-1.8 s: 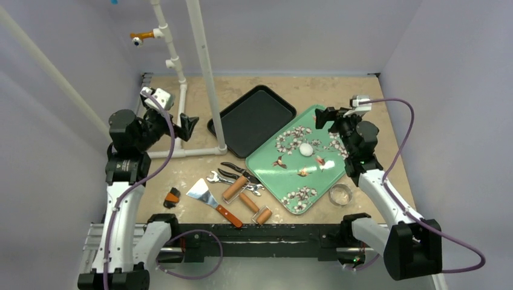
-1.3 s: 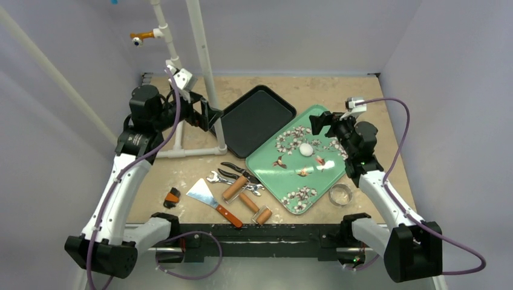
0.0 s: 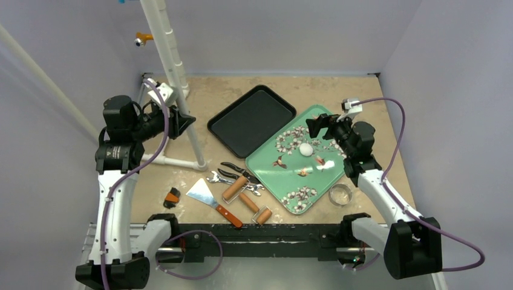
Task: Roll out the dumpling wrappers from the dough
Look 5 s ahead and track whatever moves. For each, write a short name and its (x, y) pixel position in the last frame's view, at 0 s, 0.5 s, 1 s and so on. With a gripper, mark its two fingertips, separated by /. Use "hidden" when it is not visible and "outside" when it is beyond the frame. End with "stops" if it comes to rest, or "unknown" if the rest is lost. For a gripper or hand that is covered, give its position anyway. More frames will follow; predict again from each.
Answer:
robot's left gripper: (190, 114)/(195, 118) (190, 115)/(194, 119) (193, 128)/(196, 134) (196, 132)/(198, 138) (191, 114)/(193, 120) (184, 120)/(191, 132) (171, 115)/(195, 129) (165, 101)/(182, 107) (171, 113)/(178, 115) (181, 120)/(187, 125) (184, 106)/(189, 111)
robot's right gripper: (307, 119)/(328, 116) (306, 120)/(327, 116) (290, 122)/(311, 113) (289, 126)/(309, 117) stops

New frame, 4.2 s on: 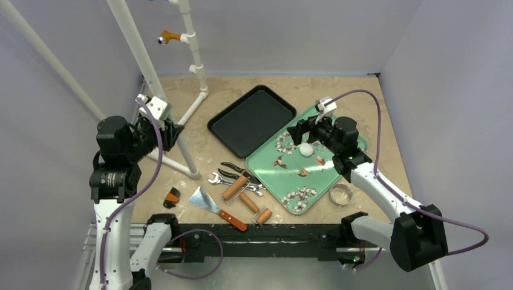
white pipe frame: (139, 95) (146, 91) (148, 88) stops
robot's left gripper: (177, 122)/(183, 125) (184, 114)/(189, 119) (185, 101)/(190, 106) (180, 92)/(192, 105) (162, 105)/(186, 122) (166, 132)/(188, 150) (206, 163)/(212, 188) (235, 177)/(226, 200) (247, 182)/(236, 201) (251, 195)/(240, 210) (250, 195)/(241, 206)
robot's right gripper: (287, 128)/(307, 118) (288, 127)/(308, 117) (288, 127)/(307, 117) (288, 127)/(308, 117) (288, 127)/(309, 118) (290, 128)/(310, 120) (288, 132)/(308, 125) (290, 135)/(311, 129) (294, 135)/(315, 130) (297, 135)/(319, 132) (299, 136)/(321, 133)

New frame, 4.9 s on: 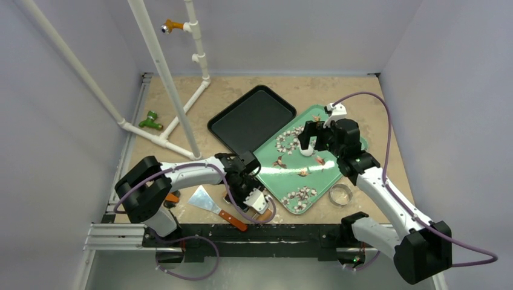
wooden double-ended roller: (247, 201) (246, 203) (254, 183) (263, 164) (266, 155) (268, 153) (275, 147) (301, 134) (313, 133) (320, 136) (321, 136)
robot's left gripper: (250, 194)/(241, 206) (246, 199)/(243, 203) (253, 180)/(251, 185) (260, 163)/(260, 169) (260, 162)/(260, 167) (259, 161)/(259, 166) (260, 145)/(262, 162) (251, 141)/(256, 153) (243, 147)/(247, 157) (239, 143)/(242, 153) (237, 129)/(241, 139)
robot's right gripper: (299, 136)/(321, 133) (299, 136)/(321, 133) (296, 139)/(317, 135) (276, 147)/(289, 143) (265, 158)/(274, 157) (265, 158)/(268, 158) (268, 152)/(272, 151) (299, 123)/(306, 122) (311, 131)/(318, 129) (317, 133)/(324, 131) (318, 135)/(325, 133)

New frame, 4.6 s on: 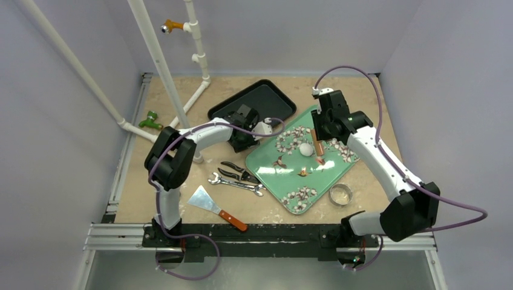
wooden double-ended roller: (322, 137) (320, 136) (319, 135) (317, 136) (315, 139) (313, 142) (307, 144) (300, 144) (298, 143) (300, 142) (303, 141)
white dough: (306, 149) (306, 149) (306, 149) (306, 149) (304, 150) (303, 150) (301, 151) (298, 150) stops
robot's left gripper: (237, 139)/(241, 149) (239, 129)/(244, 140) (256, 142)/(260, 153) (256, 154)/(257, 156) (252, 151)/(253, 152) stops
robot's right gripper: (319, 134)/(326, 132) (316, 135)/(323, 134) (313, 137)/(320, 135) (314, 130)/(321, 128) (309, 139)/(315, 137) (307, 139)/(313, 138) (298, 141)/(305, 140) (291, 143)/(298, 141) (276, 137)/(283, 135) (287, 133)/(294, 132) (303, 133)/(309, 132)

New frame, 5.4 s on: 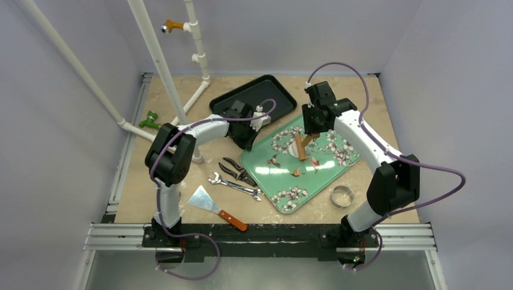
wooden double-ended roller: (307, 140) (302, 137) (302, 140) (306, 139) (312, 138) (327, 139) (310, 130) (304, 128) (300, 126) (289, 122) (277, 118)
robot's left gripper: (250, 149)/(251, 150) (250, 149)/(251, 150) (250, 149)/(251, 150) (252, 149)/(252, 149) (252, 149)/(252, 149) (252, 149)/(252, 149) (252, 149)/(252, 149) (252, 149)/(253, 150) (257, 131)/(262, 151) (275, 109)/(279, 133) (285, 114)/(286, 128)
robot's right gripper: (308, 132)/(314, 131) (299, 126)/(306, 124) (302, 132)/(309, 131) (310, 128)/(317, 127) (323, 126)/(330, 125) (330, 125)/(337, 125) (310, 116)/(317, 115) (299, 121)/(305, 120) (293, 117)/(298, 117) (279, 104)/(285, 105) (272, 101)/(276, 102)

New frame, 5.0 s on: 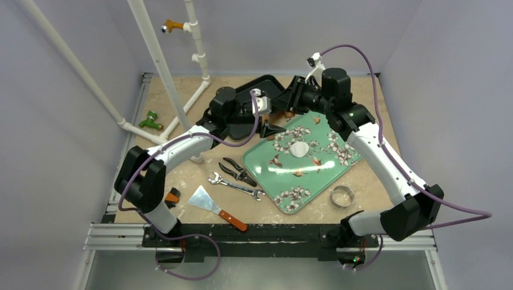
wooden double-ended roller: (277, 118) (275, 120) (272, 118) (272, 117) (271, 117) (289, 120) (313, 138) (317, 139) (306, 143) stops
robot's left gripper: (284, 113)/(286, 129) (280, 117)/(282, 123) (278, 115)/(279, 120) (277, 114)/(279, 119) (277, 114)/(279, 119) (263, 106)/(270, 121) (252, 141)/(260, 151) (257, 145)/(259, 148) (252, 150)/(253, 151) stops
robot's right gripper: (272, 102)/(277, 103) (273, 104)/(292, 107) (274, 109)/(285, 110) (271, 108)/(278, 109) (270, 109)/(276, 109) (287, 110)/(294, 110) (308, 126)/(315, 126) (311, 129)/(317, 129) (301, 133)/(307, 133) (307, 131)/(314, 132) (317, 133)/(323, 133)

